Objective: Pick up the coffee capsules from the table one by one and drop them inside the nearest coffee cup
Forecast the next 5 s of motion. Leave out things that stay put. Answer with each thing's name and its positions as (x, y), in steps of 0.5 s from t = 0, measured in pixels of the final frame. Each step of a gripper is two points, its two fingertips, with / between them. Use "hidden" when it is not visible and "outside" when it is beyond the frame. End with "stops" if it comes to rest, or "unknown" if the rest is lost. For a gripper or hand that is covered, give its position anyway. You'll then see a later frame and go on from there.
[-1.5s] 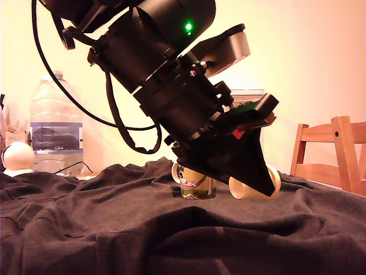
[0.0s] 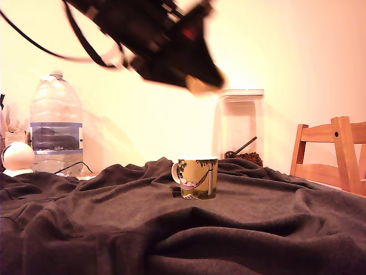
yellow coffee capsule: (205, 81) (182, 81) (159, 81) (163, 89) (175, 98) (186, 108) (192, 123) (193, 141) hidden hidden hidden
gripper: (208, 91)/(220, 86) (162, 82)/(173, 79) (151, 84)/(162, 81) (159, 88)/(170, 86) (171, 98)/(181, 96) (185, 111)/(195, 110) (192, 130)/(201, 128) (192, 146)/(201, 145) (189, 149)/(201, 147) (187, 149)/(203, 147) (191, 127)/(192, 127)

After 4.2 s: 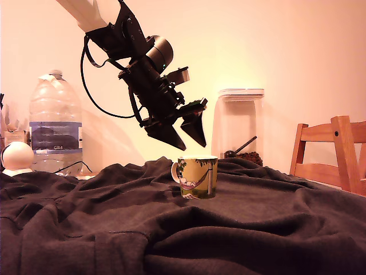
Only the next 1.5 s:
gripper: (185, 150)/(205, 146) (190, 148)/(199, 147) (183, 91)/(183, 91) (124, 79)/(125, 79)

